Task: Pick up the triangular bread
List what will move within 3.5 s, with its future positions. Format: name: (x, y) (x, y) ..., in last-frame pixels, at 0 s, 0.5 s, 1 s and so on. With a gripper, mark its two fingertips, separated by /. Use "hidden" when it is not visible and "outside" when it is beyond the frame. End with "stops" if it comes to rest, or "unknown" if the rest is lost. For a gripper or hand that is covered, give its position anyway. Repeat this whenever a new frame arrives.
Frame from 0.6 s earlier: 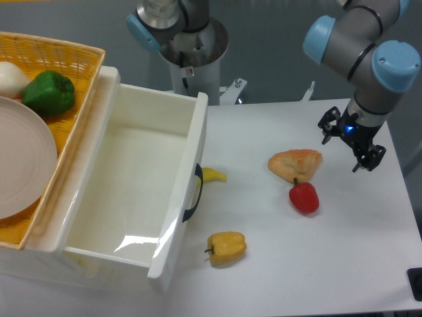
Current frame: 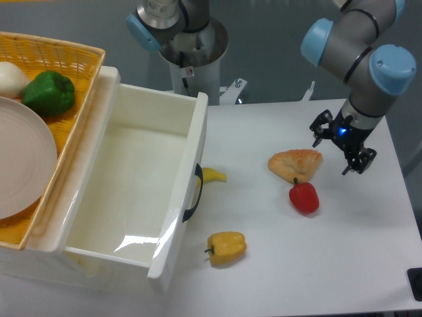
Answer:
triangular bread: (295, 164) (295, 164) (295, 164) (294, 164) (292, 165) (299, 165) (316, 158) (331, 146)
gripper: (344, 171)/(317, 146) (336, 154)/(310, 131) (324, 152)/(300, 130) (321, 159)/(298, 139) (313, 158)/(300, 146) (315, 154)/(312, 152) (335, 145)/(332, 143) (352, 131)/(349, 129)

